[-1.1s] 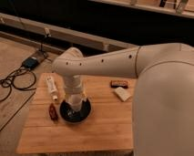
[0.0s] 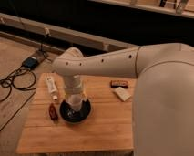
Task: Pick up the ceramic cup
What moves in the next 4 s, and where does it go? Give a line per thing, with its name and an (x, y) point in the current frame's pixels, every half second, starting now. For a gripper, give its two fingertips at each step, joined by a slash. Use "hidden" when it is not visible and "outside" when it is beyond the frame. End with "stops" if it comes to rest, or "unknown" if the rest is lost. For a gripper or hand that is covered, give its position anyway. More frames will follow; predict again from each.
translucent white cup: (75, 101) (75, 101) (75, 101) (75, 101) (75, 101) (75, 100) (74, 96) (77, 86) (79, 77)
robot's right gripper: (67, 102)/(86, 100) (67, 102)/(86, 100) (67, 102)/(86, 100) (70, 101)/(88, 99) (75, 99)/(91, 97) (79, 100)/(89, 99) (81, 97)/(82, 97) (84, 87)/(85, 87) (86, 78)/(88, 78)

